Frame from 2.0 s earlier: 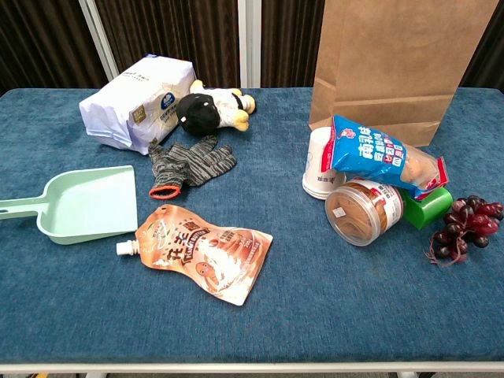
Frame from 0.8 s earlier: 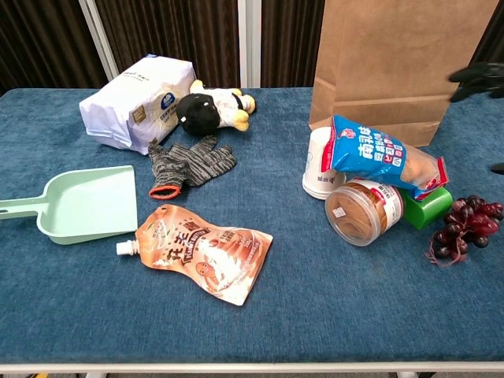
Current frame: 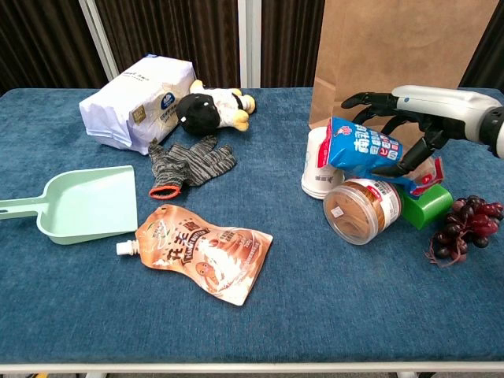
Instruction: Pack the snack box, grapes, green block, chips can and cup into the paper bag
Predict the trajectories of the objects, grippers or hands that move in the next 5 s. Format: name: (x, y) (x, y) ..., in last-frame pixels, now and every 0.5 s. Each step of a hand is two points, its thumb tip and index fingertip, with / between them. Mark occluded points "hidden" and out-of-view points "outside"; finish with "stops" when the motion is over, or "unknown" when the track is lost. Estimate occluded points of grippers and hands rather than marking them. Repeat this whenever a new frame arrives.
blue snack packet: (378, 157) (378, 100) hidden hidden hidden hidden hidden hidden hidden hidden hidden
clear plastic chips can: (362, 209) (344, 206) stops
five-fingered robot hand: (373, 171)/(343, 106) (373, 98)/(349, 46) outside outside outside outside outside outside outside (502, 206)/(479, 141) (490, 243)/(444, 183)

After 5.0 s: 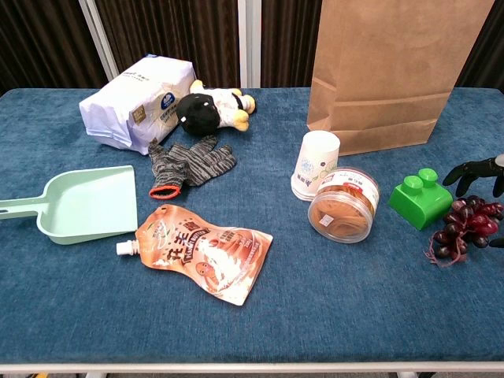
bunch of purple grapes: (466, 228) (465, 228) (460, 233) (484, 224) hidden hidden hidden hidden hidden hidden hidden
green toy block: (421, 199) (418, 203) (406, 207) stops
five-fingered robot hand: (490, 243)/(444, 183) (476, 246)/(440, 193) (462, 252)/(434, 209) (484, 238)/(454, 214) outside outside outside outside outside outside outside

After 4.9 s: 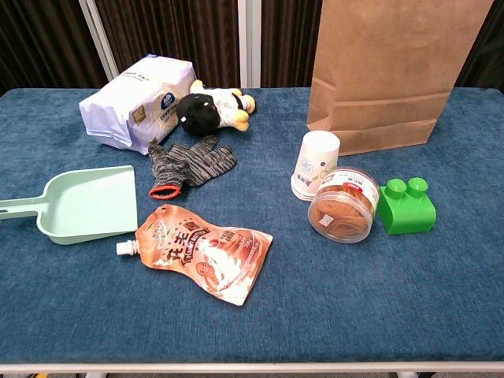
green toy block: (406, 207) (406, 207) (406, 203) (410, 166) hidden hidden hidden hidden hidden hidden hidden
five-fingered robot hand: outside (417, 232)/(374, 171) (410, 227)/(376, 177) (412, 192)/(383, 148) outside outside outside outside (502, 71)/(463, 39) (464, 164)/(389, 101) (401, 215)/(318, 156)

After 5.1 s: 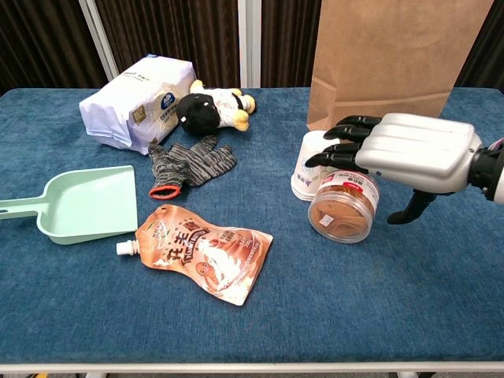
clear plastic chips can: (343, 206) (343, 206) (340, 194) hidden hidden hidden (400, 0) hidden hidden hidden hidden
five-fingered robot hand: (389, 220)/(306, 165) (374, 229)/(303, 190) (365, 214)/(305, 178) outside outside outside (424, 3)/(374, 0) outside outside (388, 154)/(313, 78) (350, 172)/(290, 115)

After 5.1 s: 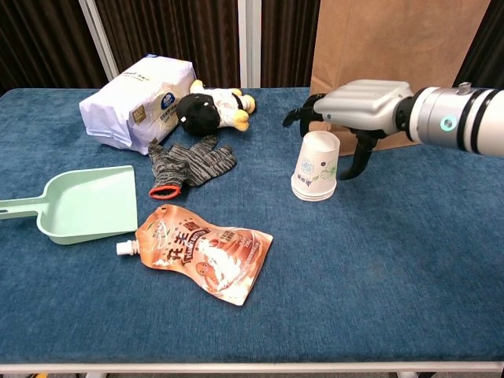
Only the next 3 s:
white paper cup: (316, 166) (311, 153) hidden hidden hidden hidden hidden
five-fingered robot hand: (340, 177)/(284, 124) (326, 158)/(298, 130) outside outside outside outside outside

